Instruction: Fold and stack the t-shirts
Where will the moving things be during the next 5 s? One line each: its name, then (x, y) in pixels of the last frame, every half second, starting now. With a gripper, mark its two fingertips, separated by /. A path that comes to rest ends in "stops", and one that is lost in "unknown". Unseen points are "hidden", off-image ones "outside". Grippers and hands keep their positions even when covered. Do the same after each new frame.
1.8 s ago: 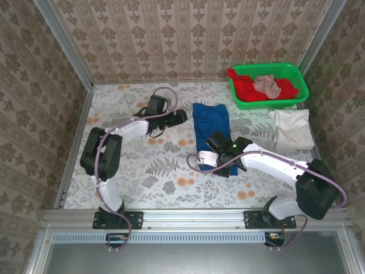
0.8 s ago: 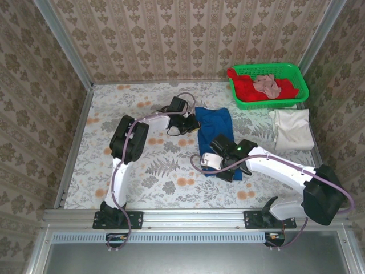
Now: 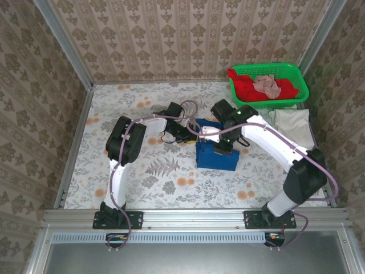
blue t-shirt: (216, 146) (215, 143) (214, 140) (214, 137) (213, 136) (213, 135) (213, 135) (213, 135) (213, 135) (212, 135) (219, 134)
robot's left gripper: (197, 142)/(197, 142) (196, 142)/(196, 142) (196, 142)/(196, 142) (196, 142)/(196, 142) (194, 142)/(195, 141) (180, 140)/(187, 137) (195, 132)/(199, 130) (195, 133)/(196, 132) (195, 133)/(197, 132) (195, 133)/(197, 131) (191, 132)/(202, 126)
robot's right gripper: (217, 150)/(217, 150) (212, 127)/(212, 127) (211, 123)/(211, 123) (210, 122)/(210, 122) (213, 119)/(224, 106) (222, 112)/(234, 111) (220, 118)/(224, 118) (223, 122)/(235, 124) (218, 132)/(229, 135) (212, 132)/(220, 134) (217, 134)/(218, 134)

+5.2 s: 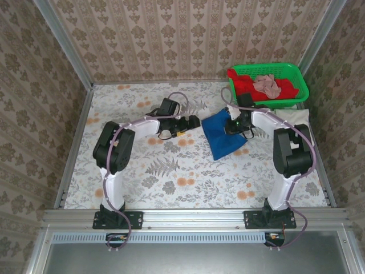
blue t-shirt: (224, 134) (252, 129) (281, 124) (292, 120) (294, 124) (296, 126) stops
robot's left gripper: (185, 132)/(199, 126) (196, 125)/(208, 130) (203, 125)/(213, 132) (203, 125)/(213, 133) (203, 126)/(213, 133) (203, 126)/(212, 134) (204, 125)/(213, 132) (193, 120)/(205, 127) (142, 118)/(161, 122) (111, 136)/(131, 136) (113, 133)/(132, 134)
robot's right gripper: (227, 131)/(228, 131) (264, 129)/(265, 128) (282, 120)/(284, 120) (293, 116)/(294, 116) (295, 120)/(297, 119) (295, 117)/(315, 115) (287, 124)/(301, 126) (282, 122)/(301, 129) (241, 123)/(260, 120) (240, 130)/(259, 130) (241, 130)/(260, 129)

